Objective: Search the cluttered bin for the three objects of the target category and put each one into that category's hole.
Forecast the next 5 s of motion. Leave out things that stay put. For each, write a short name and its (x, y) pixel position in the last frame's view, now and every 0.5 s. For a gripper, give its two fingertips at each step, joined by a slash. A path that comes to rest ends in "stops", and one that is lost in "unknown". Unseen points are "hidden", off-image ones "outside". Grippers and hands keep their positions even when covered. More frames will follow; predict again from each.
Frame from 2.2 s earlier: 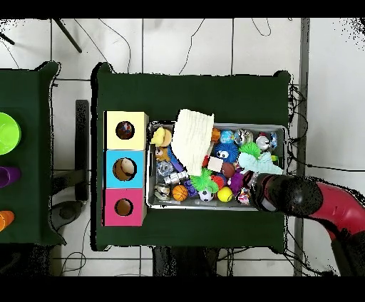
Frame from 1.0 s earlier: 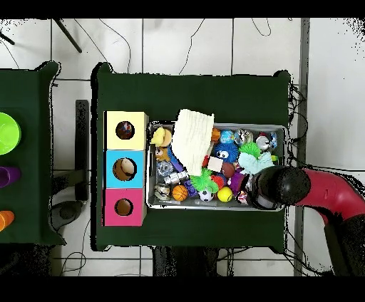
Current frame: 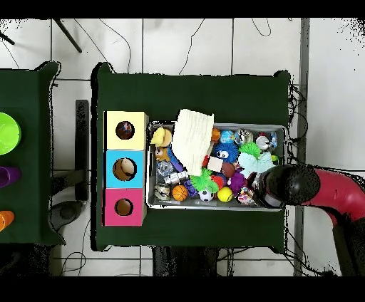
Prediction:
gripper: (256, 186)/(256, 186) (261, 189)/(261, 189) (265, 193)/(265, 193) (266, 195)/(266, 195) (266, 196)/(266, 196) (266, 196)/(266, 196) (264, 198)/(264, 198) (262, 197)/(267, 200) (258, 198)/(269, 204) (254, 205)/(265, 210) (254, 209)/(265, 214)

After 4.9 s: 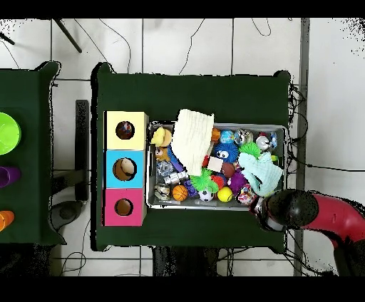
gripper: (255, 208)/(265, 213) (251, 210)/(261, 215) (247, 210)/(257, 215) (246, 210)/(255, 215) (246, 213)/(256, 217) (247, 213)/(256, 217) (247, 212)/(256, 217) (246, 211)/(256, 216) stops

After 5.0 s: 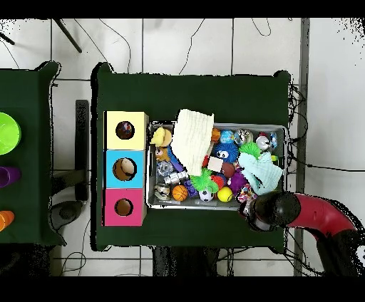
gripper: (243, 212)/(253, 216) (244, 207)/(254, 211) (245, 203)/(256, 207) (246, 202)/(256, 207) (247, 202)/(257, 207) (247, 202)/(257, 206) (246, 202)/(256, 207) (242, 200)/(252, 204) (238, 199)/(248, 204) stops

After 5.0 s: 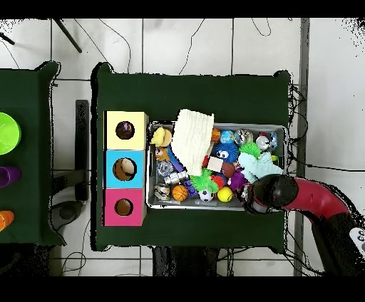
multicolored patterned ball: (245, 194) (247, 193) (250, 192) stops
gripper: (240, 197)/(249, 202) (242, 196)/(252, 201) (247, 191)/(256, 196) (247, 191)/(256, 196) (245, 191)/(254, 196) (244, 191)/(253, 196) (244, 187)/(254, 193) (248, 181)/(258, 187) (250, 181)/(259, 187) (251, 179)/(260, 185) (253, 175)/(262, 181)

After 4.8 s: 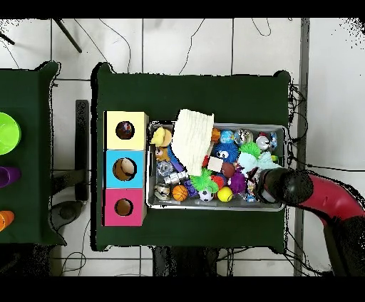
multicolored patterned ball: (252, 192) (252, 193) (253, 195) (252, 196) (252, 198) (251, 199) (250, 200) (249, 200) (247, 201) stops
gripper: (252, 175)/(261, 180) (253, 179)/(262, 185) (254, 183)/(263, 189) (254, 187)/(263, 192) (254, 188)/(263, 194) (252, 190)/(261, 196) (250, 191)/(259, 197) (248, 192)/(257, 198) (246, 194)/(255, 200) stops

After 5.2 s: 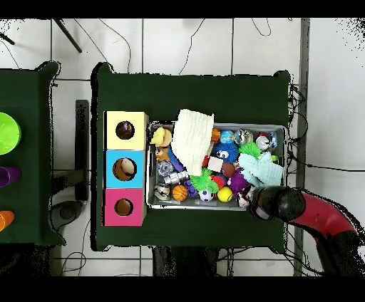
multicolored patterned ball: (245, 201) (239, 199) (236, 199) (237, 199) (237, 200) (236, 201) (236, 201) (234, 200) (232, 199) (233, 199) (235, 199)
gripper: (245, 194)/(254, 200) (238, 194)/(246, 199) (235, 195)/(243, 200) (235, 195)/(244, 200) (235, 196)/(243, 201) (237, 201)/(237, 201) (237, 201)/(237, 201) (235, 202)/(235, 202) (232, 204)/(232, 204) (235, 206)/(235, 206) (237, 208)/(237, 208)

